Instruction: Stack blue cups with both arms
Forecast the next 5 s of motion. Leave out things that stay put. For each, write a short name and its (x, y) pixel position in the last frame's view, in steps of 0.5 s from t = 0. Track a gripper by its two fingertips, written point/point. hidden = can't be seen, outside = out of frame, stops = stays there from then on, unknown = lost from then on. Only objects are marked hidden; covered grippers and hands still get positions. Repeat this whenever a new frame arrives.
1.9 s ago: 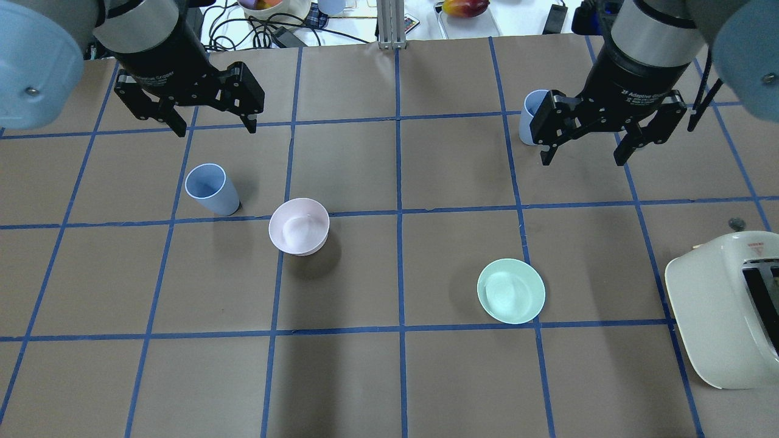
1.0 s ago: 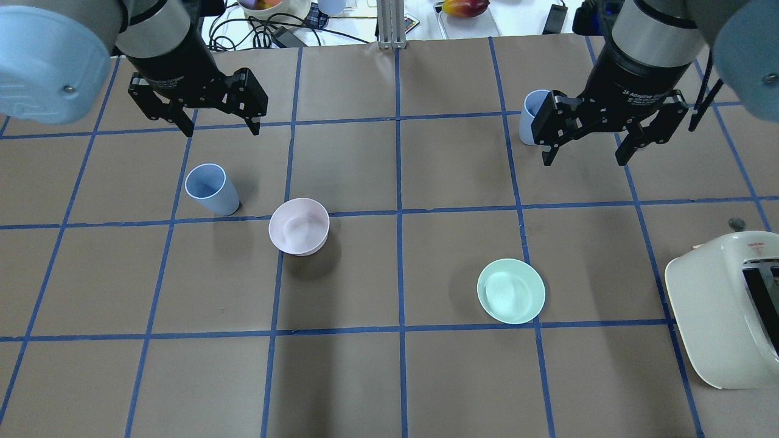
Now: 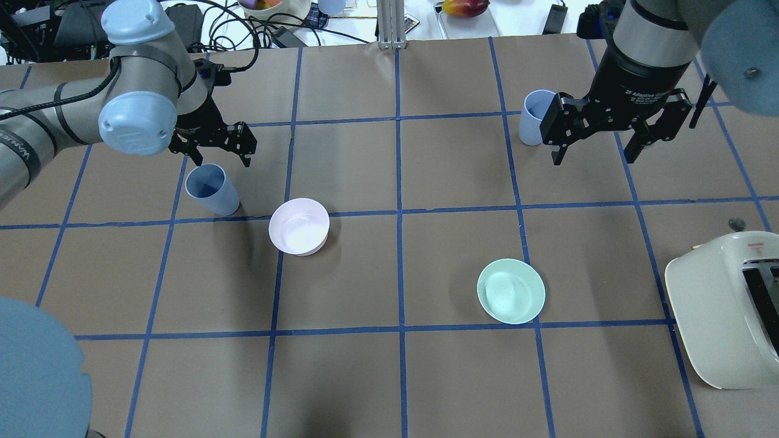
blue cup: (212, 190) (212, 190) (208, 183) (231, 173) (294, 197) (373, 272) (401, 319) (405, 323) stops
blue cup: (540, 117) (540, 117) (540, 117) (540, 117) (540, 117) (540, 117) (538, 117) (536, 112) (536, 106) (532, 106) (511, 135)
robot's left gripper: (203, 160)/(247, 161) (212, 181)/(244, 181) (224, 175)/(226, 175) (249, 164)/(251, 164) (330, 191)/(333, 191) (405, 266)/(408, 265) (419, 306)/(421, 305) (423, 309)/(426, 308) (414, 312)/(436, 304) (377, 268)/(430, 253) (263, 167)/(327, 155)
robot's right gripper: (557, 160)/(623, 159) (579, 140)/(639, 142) (561, 94)/(612, 99) (543, 83)/(587, 85) (539, 96)/(581, 97) (537, 105)/(577, 107) (549, 113)/(558, 114) (553, 112)/(555, 112) (555, 103)/(557, 103) (554, 105)/(556, 105) (535, 120)/(538, 120)

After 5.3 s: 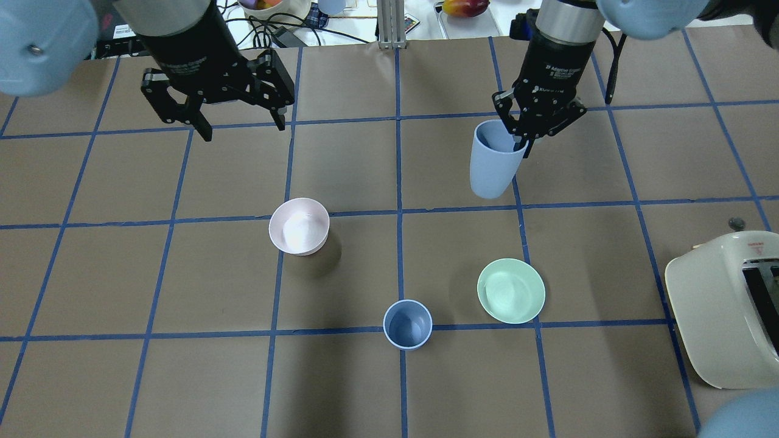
blue cup: (495, 158) (455, 233) (431, 255) (409, 272) (409, 287) (407, 298) (410, 305) (411, 310) (410, 321) stops
robot's left gripper: (216, 137)/(282, 127) (187, 116)/(250, 110) stops
robot's right gripper: (519, 154)/(522, 154) (478, 231)/(481, 231) (448, 260)/(451, 259) (432, 270)/(435, 270) (434, 285)/(436, 285) (431, 296)/(434, 296) (433, 303)/(435, 303) (423, 309)/(450, 312) (423, 272)/(481, 275) (484, 166)/(546, 167) (521, 136)/(585, 137)

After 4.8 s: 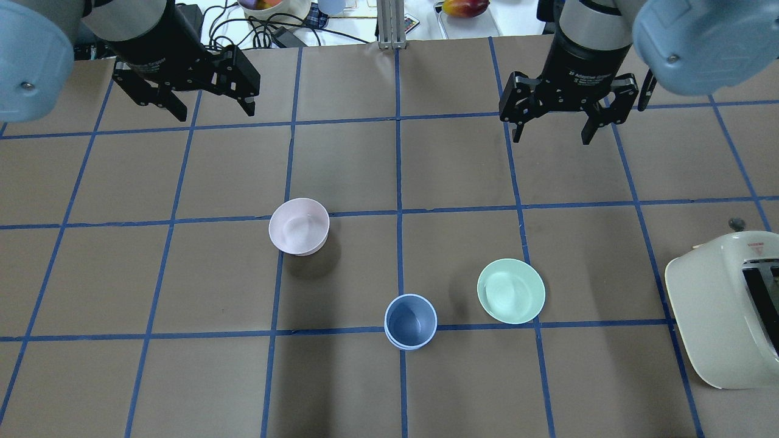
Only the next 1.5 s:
robot's right gripper: (517, 139)/(580, 141) (527, 133)/(592, 131) (532, 134)/(596, 129) (537, 131)/(602, 127)

